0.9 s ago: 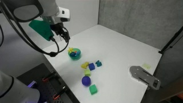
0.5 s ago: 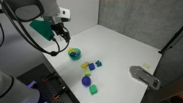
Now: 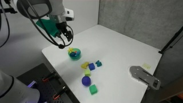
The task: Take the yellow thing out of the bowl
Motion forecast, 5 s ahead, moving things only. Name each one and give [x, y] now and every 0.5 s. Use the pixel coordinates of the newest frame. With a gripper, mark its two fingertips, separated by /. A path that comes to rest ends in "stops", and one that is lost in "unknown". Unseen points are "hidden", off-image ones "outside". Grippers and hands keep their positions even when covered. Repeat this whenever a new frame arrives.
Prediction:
yellow spiky toy: [71, 50] [71, 50] [71, 50] [71, 50] [71, 50] [70, 51] [70, 50] [71, 46] [80, 44] [87, 46] [86, 44]
gripper: [69, 41]/[61, 35] [71, 41]/[64, 36] [73, 43]/[67, 37] [73, 47]/[68, 42] [73, 50]/[68, 46] [72, 51]/[68, 47] [71, 50]/[69, 48] [71, 47]/[70, 46] [79, 44]/[78, 43] [85, 43]/[82, 37] [82, 40]/[78, 33]

